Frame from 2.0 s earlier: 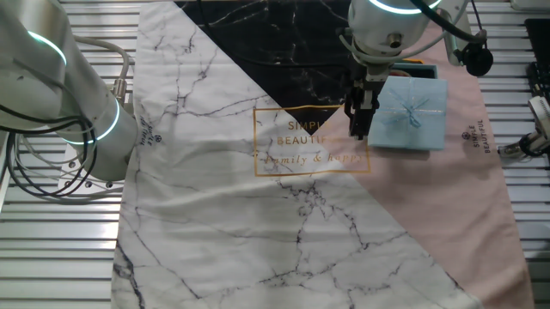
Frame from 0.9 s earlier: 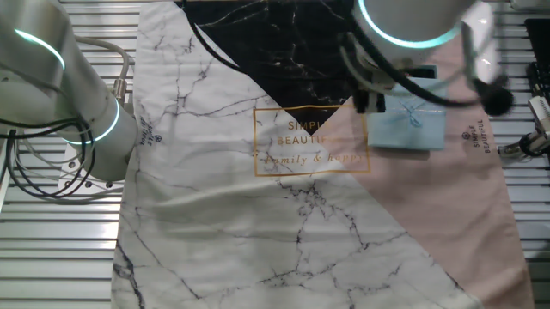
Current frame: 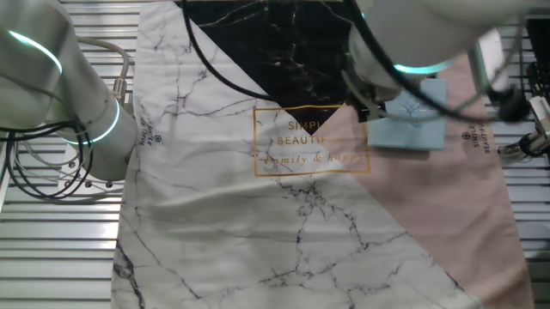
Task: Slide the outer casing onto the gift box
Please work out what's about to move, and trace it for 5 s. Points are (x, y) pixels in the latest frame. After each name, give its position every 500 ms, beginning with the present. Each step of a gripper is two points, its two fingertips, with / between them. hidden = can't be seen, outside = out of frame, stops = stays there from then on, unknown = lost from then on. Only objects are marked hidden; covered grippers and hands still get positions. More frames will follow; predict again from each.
black robot gripper: (363, 120)/(382, 117) (352, 111)/(372, 106) (347, 108)/(367, 105) (344, 109)/(365, 106) (347, 111)/(367, 108) (346, 116)/(367, 113) (344, 117)/(365, 114) (355, 129)/(375, 127) (384, 160)/(405, 159) (408, 185)/(428, 184) (452, 210)/(471, 209)

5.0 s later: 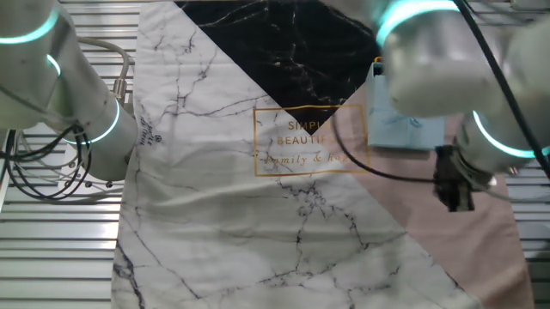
black robot gripper: (452, 210)/(471, 209) (454, 200)/(473, 199) (430, 196)/(448, 196) (423, 186)/(441, 186) (420, 183)/(438, 183) (420, 183)/(437, 183) (415, 184)/(432, 184) stops

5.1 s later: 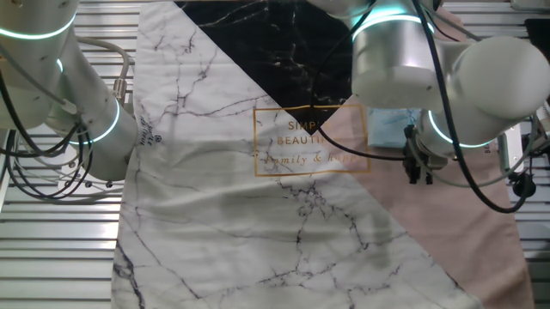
light blue box casing with bow: (407, 112) (407, 112) (407, 112) (407, 112) (407, 112) (407, 112) (407, 112) (407, 109) (407, 105) (407, 101) (407, 98)
black robot gripper: (412, 183)/(430, 183) (412, 181)/(430, 181) (414, 179)/(431, 179) (413, 176)/(430, 176) (412, 175)/(429, 175) (412, 174)/(429, 174) (412, 173)/(429, 173) (412, 169)/(429, 170) (413, 166)/(431, 166) (413, 160)/(430, 160) (412, 154)/(429, 155)

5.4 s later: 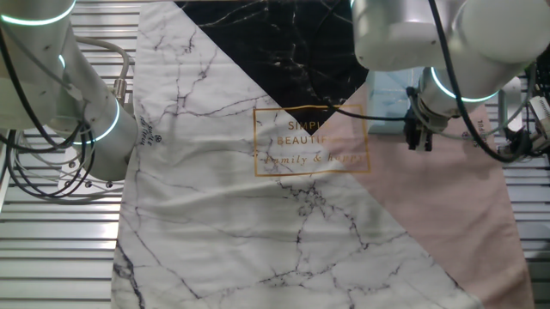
black robot gripper: (412, 149)/(429, 150) (410, 142)/(426, 143) (410, 142)/(426, 142) (410, 141)/(427, 142) (410, 140)/(427, 141) (411, 139)/(429, 140) (414, 140)/(431, 140) (418, 140)/(435, 140) (422, 138)/(439, 138) (424, 132)/(441, 132) (429, 120)/(447, 121)

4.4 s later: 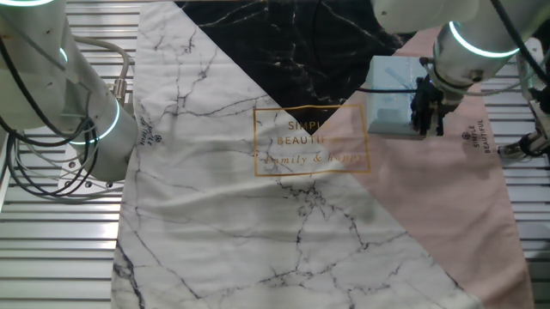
black robot gripper: (423, 135)/(440, 135) (428, 123)/(446, 123) (425, 113)/(443, 114) (426, 108)/(444, 109) (428, 103)/(446, 104) (429, 103)/(447, 103) (433, 104)/(451, 104) (434, 105)/(451, 104) (431, 105)/(449, 105) (429, 95)/(447, 95) (428, 86)/(446, 86)

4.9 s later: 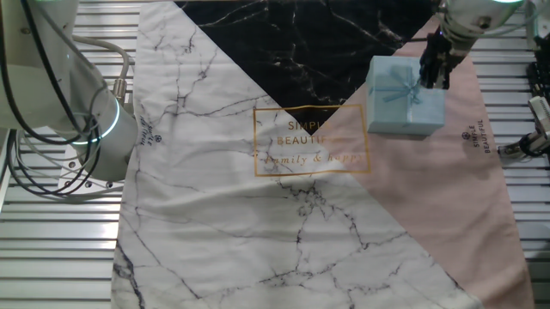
black robot gripper: (428, 88)/(446, 88) (427, 79)/(445, 80) (424, 71)/(442, 71) (421, 67)/(439, 67) (420, 64)/(437, 64) stops

